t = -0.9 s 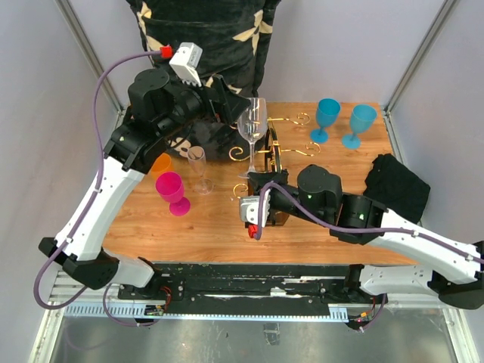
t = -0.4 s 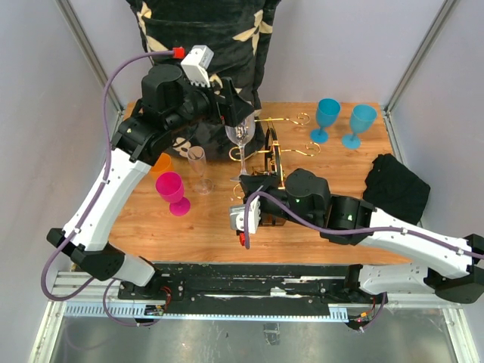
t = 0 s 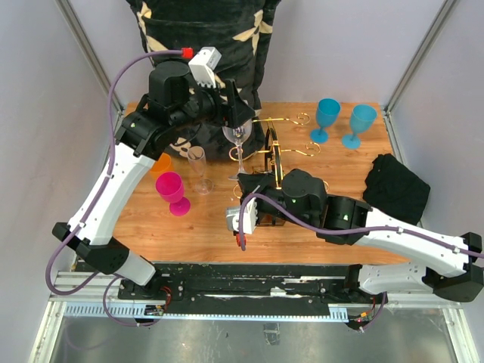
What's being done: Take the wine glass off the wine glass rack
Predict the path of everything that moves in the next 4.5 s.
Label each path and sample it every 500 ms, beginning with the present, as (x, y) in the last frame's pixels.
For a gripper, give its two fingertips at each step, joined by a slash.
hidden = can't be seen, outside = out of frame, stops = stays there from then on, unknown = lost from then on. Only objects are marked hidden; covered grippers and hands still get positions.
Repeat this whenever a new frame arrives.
clear wine glass: (238, 142) (235, 142) (222, 151) (205, 175) (204, 189) (205, 193) (205, 198) stops
robot's left gripper: (233, 107)/(254, 112) (233, 107)/(253, 111) (207, 106)/(228, 111) (186, 148)/(208, 154) (188, 167)/(209, 171) (191, 165)/(211, 169) (190, 177)/(211, 180) (188, 176)/(209, 178) (189, 178)/(213, 180) (184, 161)/(212, 162)
robot's right gripper: (237, 176)/(237, 175) (237, 176)/(237, 165) (257, 164)/(271, 133) (290, 138)/(321, 111) (296, 137)/(328, 112) (303, 134)/(337, 112) (309, 135)/(345, 115) (308, 136)/(345, 116) (308, 136)/(344, 116) (311, 118)/(349, 102)

